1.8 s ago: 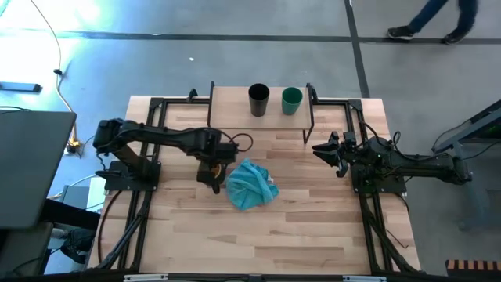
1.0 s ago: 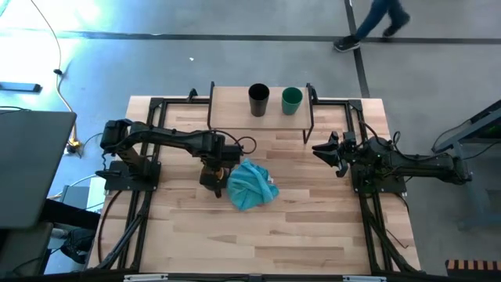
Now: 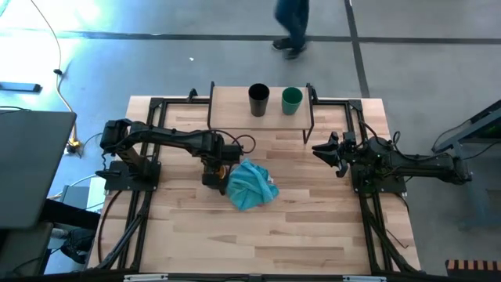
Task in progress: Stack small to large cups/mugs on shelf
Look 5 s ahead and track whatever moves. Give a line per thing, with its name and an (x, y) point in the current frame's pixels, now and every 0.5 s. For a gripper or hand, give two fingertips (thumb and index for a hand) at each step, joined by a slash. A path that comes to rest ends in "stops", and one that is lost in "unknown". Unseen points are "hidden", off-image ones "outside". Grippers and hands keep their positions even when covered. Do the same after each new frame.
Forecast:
black mug with orange interior: (214, 175) (214, 175) (214, 175) (214, 175) (214, 175) (214, 175) (218, 168) (221, 150) (220, 140) (221, 129) (227, 115)
robot's left gripper: (216, 161)/(215, 165) (210, 160)/(210, 164) (209, 162)/(210, 165) (209, 162)/(210, 165) (210, 162)/(210, 162) (211, 160)/(211, 160) (216, 152)/(216, 153) (217, 133)/(217, 133) (216, 123)/(216, 123) (217, 115)/(217, 115) (220, 94)/(220, 94)

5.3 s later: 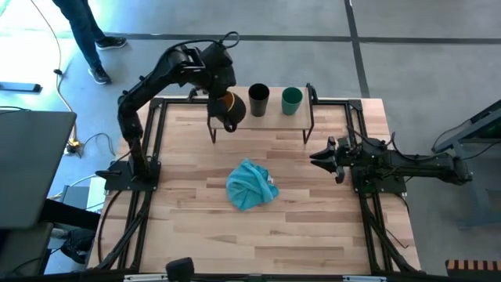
black mug with orange interior: (231, 109) (227, 103) (224, 100) (225, 100) stops
human hand: outside outside (163, 268)/(159, 266) (169, 263)/(164, 263) (174, 259)/(168, 259) (177, 258)/(170, 258) (178, 256)/(171, 256) stops
robot's left gripper: (225, 93)/(225, 93) (220, 85)/(220, 85) (220, 84)/(220, 84) (222, 85)/(222, 85) (223, 84)/(223, 84) (224, 85)/(224, 85) stops

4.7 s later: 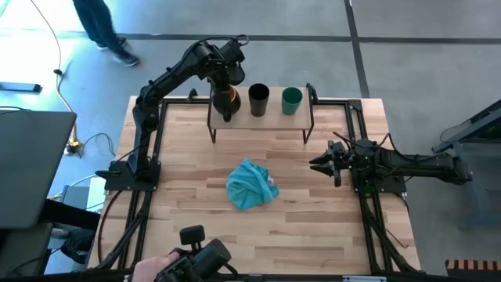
human hand: (178, 255)/(171, 255) (180, 252)/(173, 254) (181, 252)/(173, 254) (182, 252)/(174, 254) (184, 251)/(176, 254) (184, 250)/(176, 253) (183, 248)/(177, 253) (181, 246)/(176, 254) (177, 248)/(170, 257) (167, 257)/(160, 263) (173, 262)/(164, 265)
robot's left gripper: (225, 87)/(225, 87) (226, 87)/(226, 87) (226, 88)/(226, 88) (226, 88)/(226, 89) (226, 89)/(226, 90) (227, 89)/(227, 90) (228, 87)/(228, 94) (228, 86)/(229, 94) (228, 81)/(228, 90) (224, 74)/(225, 83) (229, 84)/(230, 92)

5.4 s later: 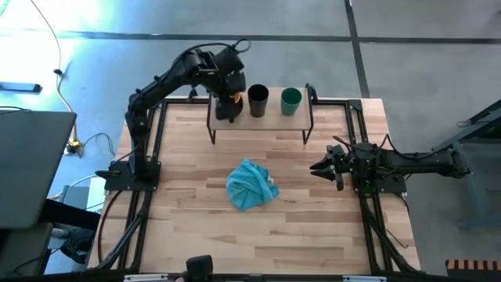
robot's left gripper: (234, 95)/(235, 104) (237, 97)/(238, 106) (237, 107)/(236, 117) (241, 114)/(240, 123) (249, 135)/(248, 145) (263, 153)/(261, 164) (246, 123)/(246, 135) (217, 108)/(219, 120) (198, 115)/(199, 125) (194, 124)/(195, 133) (191, 130)/(192, 137)
robot's right gripper: (310, 173)/(309, 169) (310, 174)/(309, 170) (310, 174)/(309, 170) (310, 174)/(309, 170) (310, 175)/(309, 170) (311, 175)/(310, 171) (313, 176)/(311, 172) (315, 172)/(313, 167) (322, 167)/(320, 161) (327, 165)/(325, 158) (327, 164)/(325, 158)

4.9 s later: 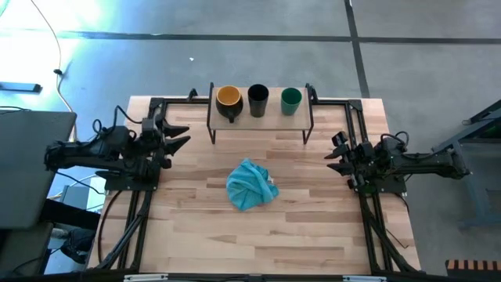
robot's left gripper: (190, 128)/(191, 135) (190, 132)/(191, 140) (185, 134)/(186, 141) (189, 142)/(190, 148) (189, 142)/(189, 147) (190, 157)/(187, 166) (194, 159)/(191, 168) (193, 164)/(190, 174) stops
robot's right gripper: (327, 164)/(325, 158) (327, 164)/(325, 158) (327, 164)/(325, 158) (326, 163)/(324, 157) (319, 167)/(316, 161) (322, 174)/(320, 168) (323, 178)/(320, 172) (323, 181)/(320, 175) (329, 181)/(326, 175) stops

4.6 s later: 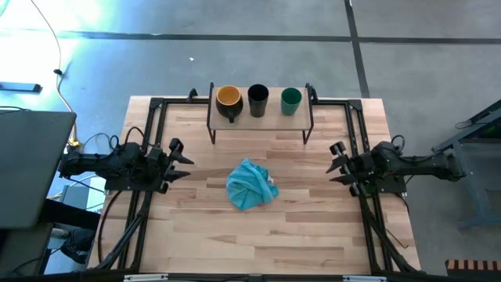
robot's right gripper: (330, 180)/(327, 174) (327, 183)/(324, 177) (331, 185)/(328, 179) (327, 182)/(325, 176) (323, 185)/(320, 180) (324, 189)/(321, 184) (324, 189)/(321, 184) (316, 173)/(314, 168) stops

